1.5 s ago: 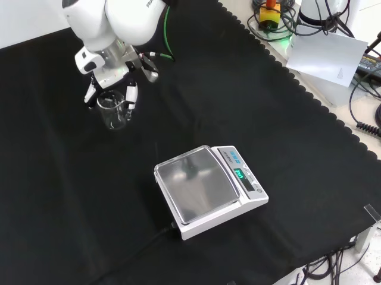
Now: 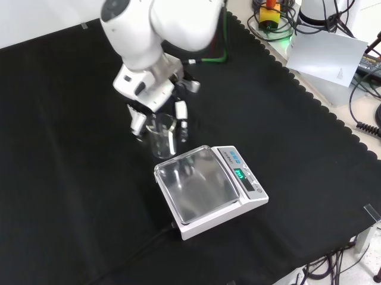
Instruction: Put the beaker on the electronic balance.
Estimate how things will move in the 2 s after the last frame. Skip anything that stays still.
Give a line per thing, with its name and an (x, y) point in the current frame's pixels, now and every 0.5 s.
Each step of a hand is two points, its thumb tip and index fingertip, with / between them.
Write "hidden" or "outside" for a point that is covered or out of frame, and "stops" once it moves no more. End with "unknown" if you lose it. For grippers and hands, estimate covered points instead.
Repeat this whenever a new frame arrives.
clear glass beaker: (162, 136) (187, 150) (197, 157) (196, 161) (196, 163)
white robot hand: (183, 137)/(141, 138) (208, 148)/(169, 155) (217, 153)/(178, 165) (216, 155)/(174, 171) (215, 157)/(171, 175)

